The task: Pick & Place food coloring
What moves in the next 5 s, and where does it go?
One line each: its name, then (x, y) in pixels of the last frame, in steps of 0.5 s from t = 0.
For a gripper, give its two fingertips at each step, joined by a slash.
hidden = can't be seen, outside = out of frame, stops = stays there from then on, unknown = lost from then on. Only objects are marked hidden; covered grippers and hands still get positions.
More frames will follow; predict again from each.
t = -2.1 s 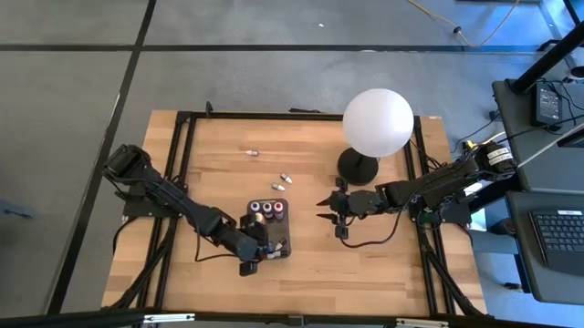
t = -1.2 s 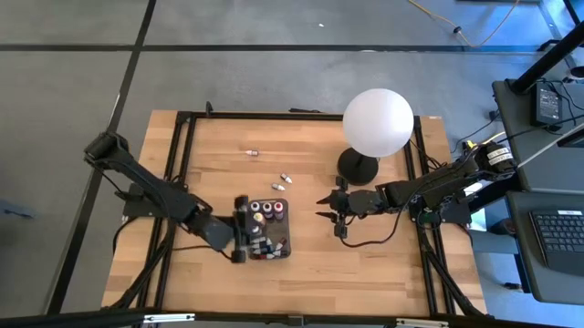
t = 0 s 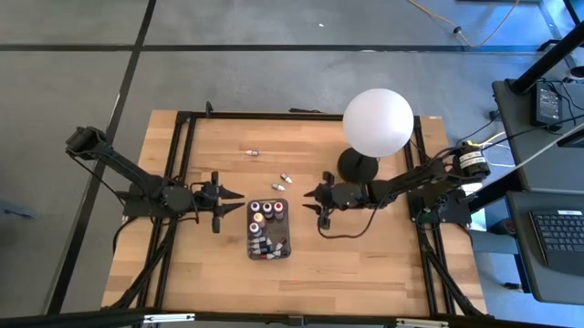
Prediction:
small food coloring bottle with white cap: (286, 178) (286, 178) (286, 178) (287, 178) (293, 180) (291, 207) (285, 225) stops
robot's right gripper: (303, 205)/(304, 196) (292, 184)/(295, 177) (287, 181)/(290, 174) (289, 180)/(290, 177) (295, 174)/(296, 171) (296, 216)/(296, 212) (285, 230)/(285, 225) stops

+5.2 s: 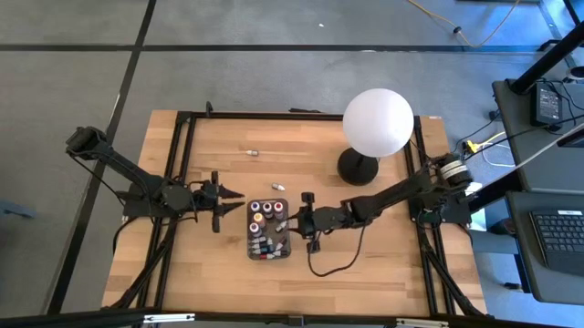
small pink food coloring bottle: (252, 153) (252, 153) (252, 153) (252, 153) (252, 153) (252, 153) (252, 153) (252, 152) (254, 151) (269, 179) (272, 210)
robot's left gripper: (245, 198)/(245, 204) (239, 157)/(242, 161) (240, 147)/(241, 149) (244, 145)/(247, 149) (241, 138)/(247, 147) (250, 146)/(253, 155) (250, 149)/(251, 156) (251, 153)/(251, 156) (252, 146)/(253, 149) (268, 170)/(268, 174) (274, 208)/(274, 212)
robot's right gripper: (288, 229)/(287, 220) (301, 219)/(300, 209) (314, 214)/(314, 205) (314, 210)/(313, 201) (315, 212)/(314, 203) (315, 212)/(314, 203) (314, 210)/(314, 201) (314, 204)/(315, 195) (314, 204)/(314, 195) (314, 203)/(314, 194) (318, 198)/(319, 189)

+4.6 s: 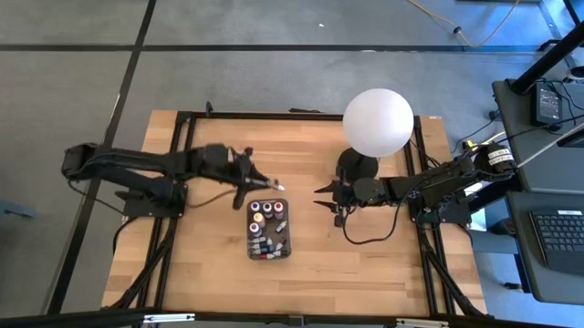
small pink food coloring bottle: (272, 184) (272, 214) (271, 228) stops
robot's left gripper: (271, 181)/(270, 184) (276, 213)/(275, 217) (273, 232)/(273, 236) (273, 229)/(274, 235) (273, 232)/(273, 237) (279, 225)/(279, 228) (277, 222)/(277, 222) (267, 217)/(267, 217) (270, 220)/(270, 220) (270, 206)/(270, 206) (265, 169)/(265, 170)
robot's right gripper: (314, 202)/(314, 193) (318, 198)/(319, 189) (318, 198)/(319, 189) (318, 198)/(319, 189) (318, 198)/(319, 189) (318, 198)/(319, 189) (316, 196)/(317, 188) (315, 196)/(316, 188) (315, 196)/(316, 188) (313, 195)/(314, 186) (304, 182)/(305, 173)

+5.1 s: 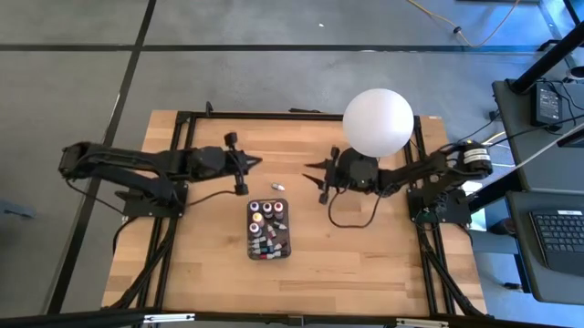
small food coloring bottle with white cap: (278, 187) (278, 187) (278, 187) (278, 187) (278, 187) (278, 187) (283, 176) (285, 169) (280, 182) (278, 204) (276, 229)
robot's left gripper: (262, 161)/(262, 162) (259, 145)/(260, 148) (259, 143)/(264, 152) (261, 147)/(265, 157) (261, 148)/(265, 157) (260, 148)/(264, 158) (260, 148)/(264, 158) (260, 149)/(264, 158) (260, 149)/(264, 159) (260, 150)/(264, 159) (263, 158)/(266, 166)
robot's right gripper: (302, 176)/(305, 167) (299, 173)/(302, 166) (300, 181)/(304, 170) (292, 188)/(298, 174) (278, 197)/(282, 183) (279, 194)/(280, 186) (282, 189)/(283, 185) (286, 164)/(286, 160) (280, 183)/(280, 178) (282, 199)/(281, 194) (275, 237)/(275, 232)

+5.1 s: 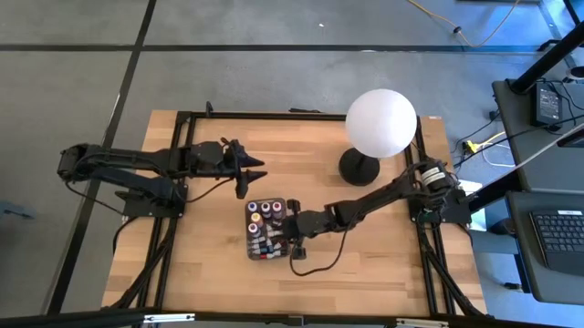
robot's left gripper: (264, 163)/(266, 172) (264, 178)/(266, 188) (260, 199)/(260, 210) (253, 216)/(250, 227) (233, 194)/(230, 204) (229, 179)/(227, 189) (229, 176)/(228, 185) stops
robot's right gripper: (275, 236)/(275, 232) (275, 238)/(275, 233) (281, 245)/(280, 234) (319, 268)/(316, 256) (341, 245)/(337, 235) (351, 225)/(348, 215) (352, 214)/(349, 204) (362, 209)/(359, 199) (381, 219)/(375, 209) stops

